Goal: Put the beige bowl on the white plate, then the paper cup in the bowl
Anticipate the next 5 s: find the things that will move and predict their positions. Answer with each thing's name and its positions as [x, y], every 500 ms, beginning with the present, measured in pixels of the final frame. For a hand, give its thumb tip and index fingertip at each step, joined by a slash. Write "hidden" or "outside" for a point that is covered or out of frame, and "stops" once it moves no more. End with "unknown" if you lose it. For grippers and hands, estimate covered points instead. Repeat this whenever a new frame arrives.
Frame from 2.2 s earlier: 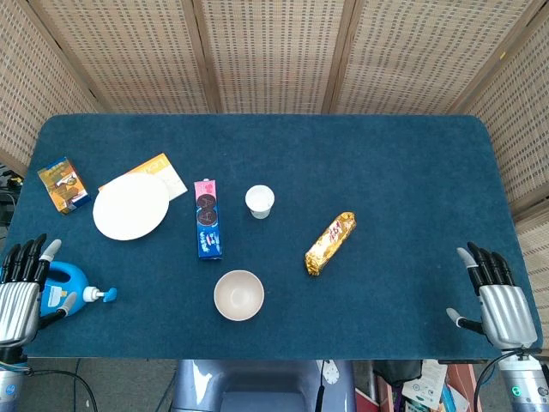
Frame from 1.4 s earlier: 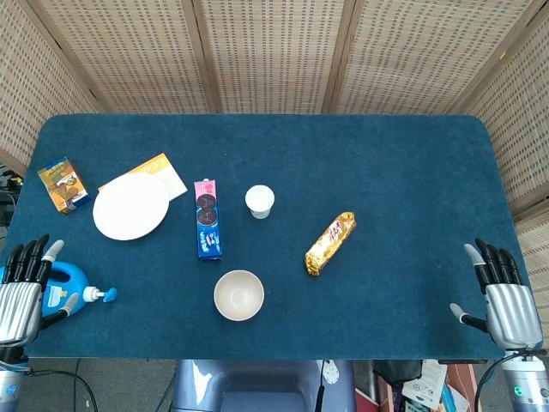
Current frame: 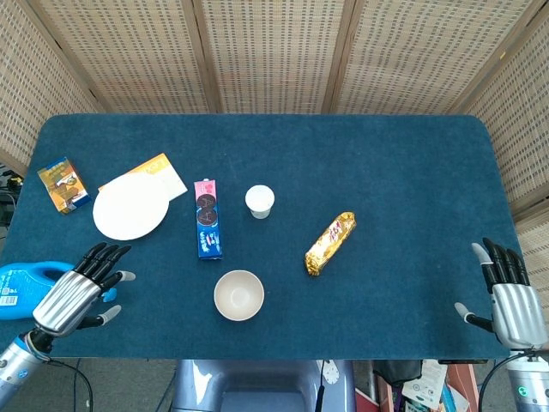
beige bowl: [238, 295] [238, 295] [238, 295] [238, 295] [238, 295] [236, 291] [225, 274] [183, 238] [123, 211] [111, 205] [112, 202]
left robot hand: [120, 307]/[134, 276] [156, 306]/[170, 282] [180, 304]/[194, 285] [201, 307]/[214, 290] [211, 309]/[224, 294] [215, 306]/[227, 293] [205, 295]/[215, 281] [166, 263]/[172, 246] [113, 238]/[113, 220] [104, 231]/[104, 215] [107, 228]/[106, 212]
right robot hand: [456, 304]/[473, 244] [459, 303]/[477, 243] [462, 301]/[483, 242] [467, 301]/[488, 241] stops

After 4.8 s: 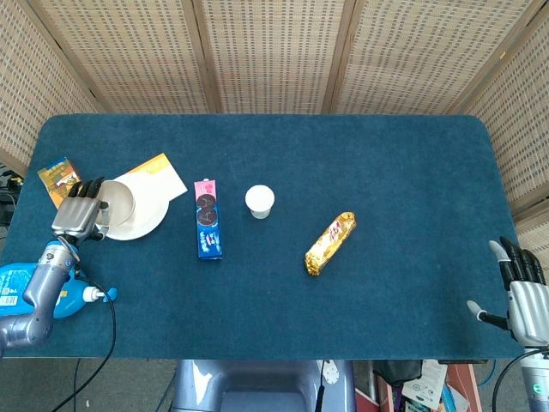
white paper cup: [260, 201] [260, 201] [260, 201] [260, 201] [260, 201] [260, 201] [260, 201] [260, 201] [260, 201] [260, 201] [247, 198]
left robot hand: [106, 229]/[105, 214] [110, 227]/[109, 210] [113, 225]/[113, 209] [112, 219]/[116, 192] [121, 198]/[126, 175] [165, 207]/[173, 185] [204, 214]/[213, 190] [232, 215]/[241, 194] [250, 217]/[258, 197] [252, 216]/[260, 198] [241, 216]/[248, 196]
right robot hand: [468, 301]/[491, 241] [471, 300]/[494, 241] [469, 301]/[492, 241] [469, 301]/[492, 242] [469, 302]/[492, 242] [471, 302]/[496, 242] [473, 301]/[499, 241] [476, 300]/[503, 240] [480, 299]/[508, 240] stops

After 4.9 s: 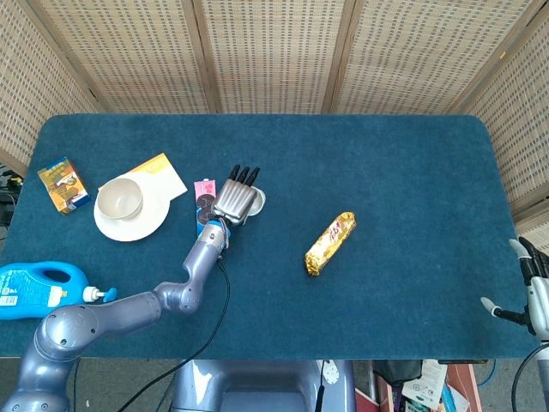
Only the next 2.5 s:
white paper cup: [251, 201] [230, 187] [136, 181] [101, 201] [114, 199] [118, 197]
left robot hand: [245, 218]/[253, 198] [221, 206]/[227, 185] [130, 203]/[132, 179] [96, 222]/[97, 199] [109, 221]/[112, 196] [112, 222]/[113, 191]

